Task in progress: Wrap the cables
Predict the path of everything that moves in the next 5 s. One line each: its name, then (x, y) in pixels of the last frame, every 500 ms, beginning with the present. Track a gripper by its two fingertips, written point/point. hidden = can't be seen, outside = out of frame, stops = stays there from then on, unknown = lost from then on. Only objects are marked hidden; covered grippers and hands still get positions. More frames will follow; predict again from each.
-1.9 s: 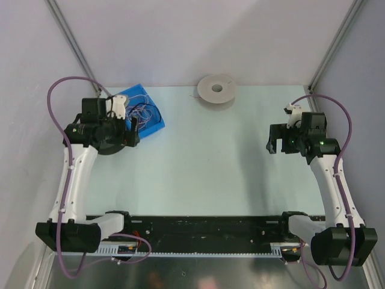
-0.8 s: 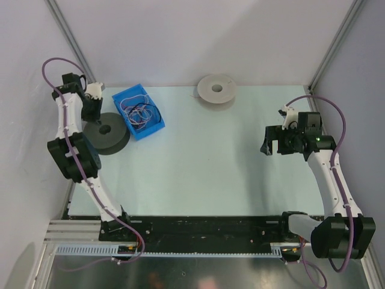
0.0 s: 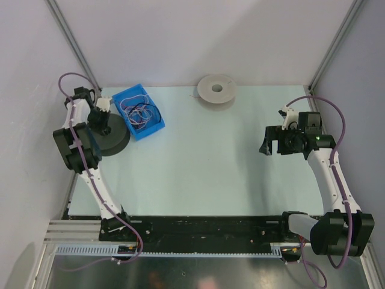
dark grey spool: (108, 134) (110, 158) (160, 167) (193, 160) (202, 158) stops
black cable: (146, 112) (146, 112) (146, 112) (146, 112) (146, 112) (146, 112) (146, 112) (146, 112) (141, 104) (136, 96) (136, 89)
robot's left gripper: (107, 135)/(107, 135) (111, 160)/(111, 160) (164, 166)/(164, 166) (198, 142)/(199, 144) (128, 78)/(145, 88) (125, 97)/(137, 106) (131, 105)/(140, 112) (136, 105)/(139, 108) (140, 102)/(140, 102) (135, 80)/(135, 80) (136, 72)/(136, 72)
robot's right gripper: (260, 150)/(279, 148) (260, 150)/(279, 149) (262, 150)/(280, 149) (263, 148)/(282, 145) (260, 134)/(279, 125) (231, 122)/(246, 109) (210, 126)/(223, 111) (200, 121)/(213, 107) (185, 109)/(198, 96) (157, 98)/(171, 84) (138, 99)/(150, 87)

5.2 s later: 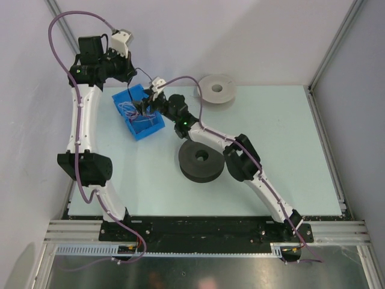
black cable: (136, 87) (136, 86) (136, 84) (136, 82) (134, 70) (118, 59) (106, 65) (118, 81) (129, 96) (156, 114) (194, 127)
robot's left gripper: (136, 72)/(136, 72) (136, 72)/(136, 72) (137, 69)/(137, 69) (135, 63)/(135, 63) (125, 38)/(125, 38) (100, 8)/(100, 8) (76, 2)/(76, 2) (96, 19)/(96, 19) (110, 34)/(110, 34) (151, 73)/(151, 73) (213, 106)/(213, 106)
robot's right gripper: (132, 102)/(143, 92) (131, 107)/(139, 100) (136, 105)/(139, 102) (133, 96)/(136, 93) (138, 111)/(142, 107) (142, 119)/(146, 114) (141, 122)/(148, 114) (139, 117)/(147, 107) (148, 124)/(157, 110) (189, 120)/(199, 103) (236, 107)/(252, 94)

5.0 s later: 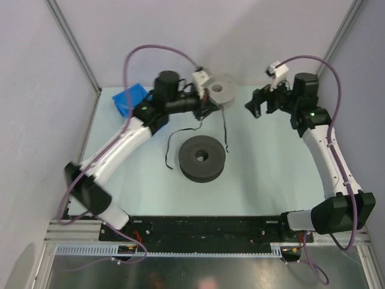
black cable: (198, 128) (231, 145) (231, 145) (231, 145) (231, 145) (231, 145) (230, 145) (229, 145) (230, 145) (235, 146) (238, 147)
robot's left gripper: (221, 108)/(221, 108) (222, 114)/(231, 128) (159, 159)/(169, 166) (157, 167)/(165, 170) (162, 162)/(169, 163) (165, 162)/(169, 163) (167, 157)/(173, 158) (170, 157)/(170, 157) (181, 119)/(181, 119) (199, 114)/(199, 114) (210, 114)/(210, 114)
robot's right gripper: (245, 105)/(262, 94) (260, 112)/(278, 104) (235, 123)/(250, 112) (231, 121)/(246, 109) (231, 121)/(247, 109) (233, 120)/(250, 109) (233, 120)/(250, 109) (233, 120)/(249, 109) (227, 115)/(242, 103) (222, 111)/(232, 103) (215, 117)/(219, 113)

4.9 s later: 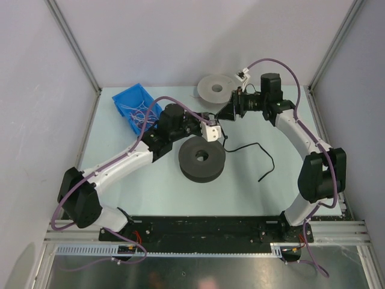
dark grey spool: (202, 158) (202, 158) (202, 158) (203, 160) (206, 163) (208, 153) (208, 164) (207, 167) (205, 164) (202, 163) (200, 163)
black cable: (238, 147) (239, 146) (248, 139) (250, 140) (251, 140) (250, 138) (249, 144) (249, 147) (249, 151) (248, 153) (246, 155)
robot's left gripper: (209, 114)/(209, 114) (210, 110)/(211, 117) (186, 111)/(198, 128) (193, 133)/(201, 138) (200, 142)/(202, 143) (211, 146)/(211, 146) (211, 161)/(211, 161) (210, 166)/(210, 166) (206, 156)/(206, 168) (195, 135)/(197, 150) (194, 148)/(194, 157)
robot's right gripper: (215, 116)/(220, 112) (217, 119)/(217, 119) (249, 107)/(249, 107) (259, 110)/(259, 110) (263, 111)/(263, 111) (254, 105)/(254, 105) (230, 130)/(230, 130) (232, 139)/(232, 139) (231, 145)/(231, 145) (222, 153)/(222, 153) (214, 159)/(214, 159)

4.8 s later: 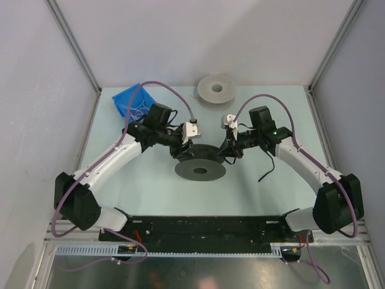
dark grey spool: (200, 163) (201, 163) (201, 163) (202, 163) (201, 163) (196, 159) (195, 137) (196, 118) (198, 102) (196, 98) (188, 88)
black cable: (246, 155) (244, 155) (244, 155) (244, 155) (244, 155) (246, 149) (245, 147) (240, 152) (236, 156) (234, 154) (218, 152)
robot's left gripper: (193, 145)/(194, 155) (196, 148)/(196, 157) (198, 150)/(198, 159) (200, 150)/(200, 156) (200, 151)/(200, 152) (196, 148)/(196, 148) (194, 120)/(194, 121) (192, 95)/(192, 95) (189, 87)/(189, 87) (188, 85)/(189, 85) (175, 73)/(175, 73)
robot's right gripper: (216, 155)/(216, 155) (211, 160)/(211, 160) (208, 154)/(208, 154) (207, 154)/(207, 154) (205, 153)/(205, 153) (218, 145)/(224, 128) (239, 131)/(251, 115) (229, 143)/(236, 127) (226, 148)/(230, 131) (219, 147)/(221, 138) (207, 144)/(207, 144)

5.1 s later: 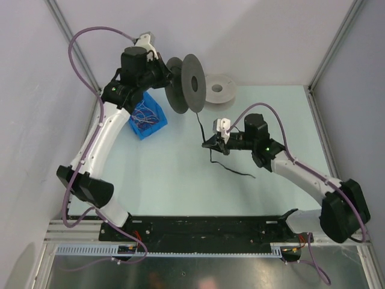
dark grey spool: (185, 84) (190, 113) (197, 116) (199, 127) (194, 137) (196, 121) (197, 105) (195, 96) (196, 90) (199, 93) (199, 92)
black cable: (212, 152) (212, 142) (205, 126) (204, 127) (208, 122) (210, 118) (213, 115) (198, 104) (203, 99) (204, 103) (204, 102)
robot's left gripper: (173, 75)/(173, 75) (181, 100)/(181, 100) (189, 103)/(189, 103) (193, 112)/(193, 112) (192, 120)/(192, 120) (193, 119)/(193, 119) (192, 86)/(192, 86) (185, 78)/(185, 78) (186, 71)/(186, 71) stops
robot's right gripper: (202, 144)/(202, 144) (207, 123)/(207, 123) (204, 107)/(204, 107) (193, 106)/(193, 106) (209, 92)/(211, 89) (237, 97)/(247, 85) (235, 132)/(245, 115) (231, 131)/(241, 116) (225, 135)/(234, 119) (215, 143)/(219, 129) (218, 144)/(219, 139)

